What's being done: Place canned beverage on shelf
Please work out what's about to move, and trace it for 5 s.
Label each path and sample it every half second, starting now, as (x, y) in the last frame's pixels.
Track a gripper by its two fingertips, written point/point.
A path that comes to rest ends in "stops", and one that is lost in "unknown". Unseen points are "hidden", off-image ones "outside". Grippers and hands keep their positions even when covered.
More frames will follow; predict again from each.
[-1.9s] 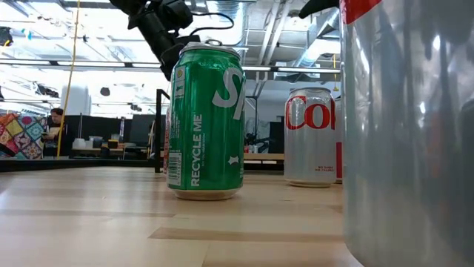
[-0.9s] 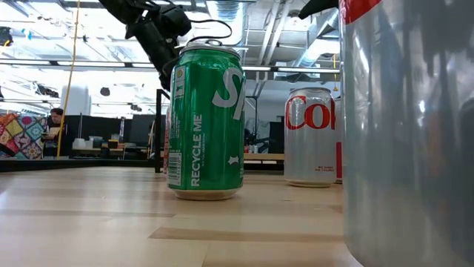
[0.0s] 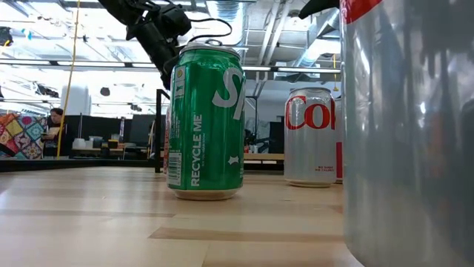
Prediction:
pink and white Spindrift can: (347, 139) (347, 139) (347, 139) (347, 139) (347, 139) (347, 139) (347, 139) (347, 139) (347, 139) hidden (290, 133)
robot's left gripper: (195, 101)/(197, 99) (194, 101)/(197, 98) (182, 91)/(187, 90) (191, 72)/(193, 63) (195, 43)/(186, 20) (196, 38)/(187, 10) (193, 27)/outside (181, 32)/outside (178, 35)/(160, 4) (175, 39)/(160, 12) (168, 29)/(161, 12)
robot's right gripper: outside/(300, 14) outside/(300, 13) outside/(300, 13) outside/(300, 12) (320, 1)/(324, 23) (348, 37)/(344, 49) (348, 81)/(336, 83) (348, 90)/(335, 95) (351, 112)/(337, 113) (335, 113)/(333, 116) (290, 107)/(299, 113)

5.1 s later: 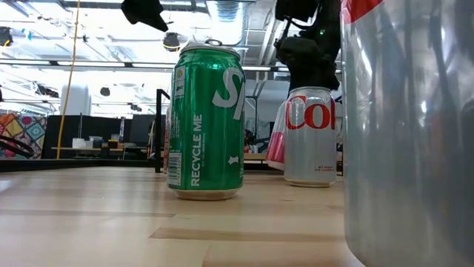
pink and white Spindrift can: (290, 133) (259, 126) hidden hidden (228, 141) (228, 141) (228, 141) (228, 141) (228, 141) (228, 141) hidden
robot's left gripper: (167, 28)/(161, 13) (165, 32)/(159, 18) (160, 37)/(155, 25) (161, 37)/(156, 26) (184, 34)/(180, 24) (224, 69)/(220, 65) (235, 97)/(230, 98) (234, 106)/(229, 107) (235, 118)/(228, 120) (234, 114)/(230, 113) (233, 85)/(225, 86)
robot's right gripper: (290, 107)/(299, 113) (256, 101)/(265, 106) (225, 115)/(236, 118) (217, 110)/(231, 115) (228, 36)/(238, 52) outside outside/(273, 8) outside/(273, 7) outside/(274, 7) stops

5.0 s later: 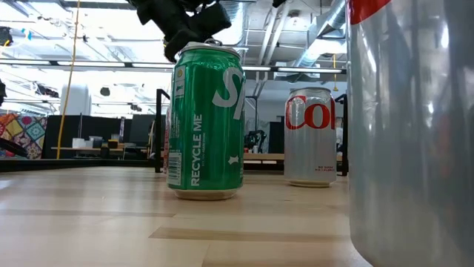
robot's left gripper: (233, 85)/(225, 86) (229, 96)/(216, 96) (227, 103)/(211, 103) (225, 114)/(209, 115) (224, 117)/(208, 117) (224, 107)/(209, 105) (229, 107)/(218, 106) (230, 119)/(222, 119) (224, 126)/(220, 124) (211, 91)/(207, 87) (194, 96)/(191, 94)

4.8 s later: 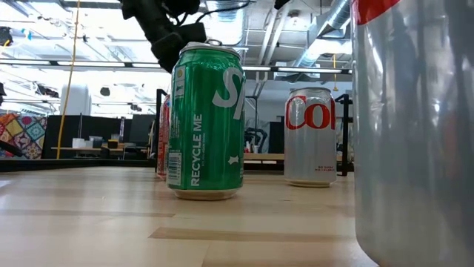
robot's left gripper: (198, 93)/(195, 90) (191, 98)/(187, 97) (190, 108)/(187, 108) (190, 108)/(187, 109) (191, 108)/(188, 109) (191, 108)/(188, 109) (191, 103)/(187, 102) (187, 94)/(182, 92) (181, 30)/(177, 19) outside outside
robot's right gripper: outside/(276, 6) outside/(277, 6) outside/(277, 7) outside/(277, 7) outside/(277, 7) outside/(278, 7) outside/(279, 8) outside/(279, 7) outside/(292, 15) outside outside

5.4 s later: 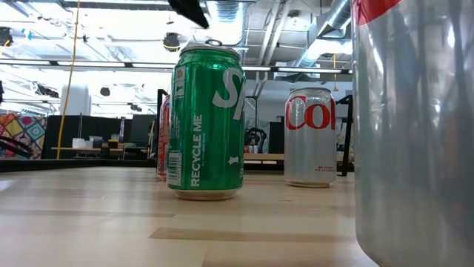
red Fanta can: (179, 137) (179, 137) (179, 137) (179, 137) (180, 137) (181, 137) (174, 136) (166, 136) (166, 136) (166, 136) (162, 135)
robot's left gripper: (207, 27)/(197, 12) (202, 61)/(204, 58) (184, 66)/(200, 61) (178, 83)/(200, 83) (179, 97)/(203, 96) (178, 103)/(192, 103) (166, 81)/(161, 85) (179, 53)/(182, 42) (185, 81)/(179, 79) (186, 86)/(179, 85) (169, 115)/(156, 118)

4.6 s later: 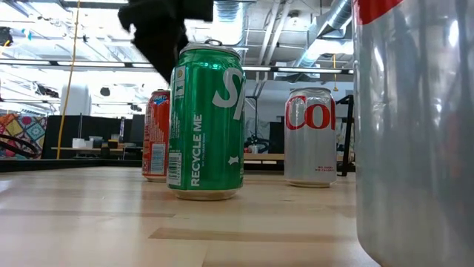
red Fanta can: (166, 136) (161, 135) (153, 124) (121, 128) (121, 125) (127, 125) (121, 124) (118, 123) (120, 122) (121, 122) (132, 116)
robot's left gripper: (185, 91)/(178, 92) (168, 114)/(155, 116) (157, 104)/(161, 98) (128, 106)/(140, 107) (145, 101)/(100, 102) (152, 95)/(96, 104) (146, 91)/(96, 105) (143, 90)/(93, 104) (149, 87)/(97, 103) (151, 89)/(94, 101) (152, 90)/(94, 101)

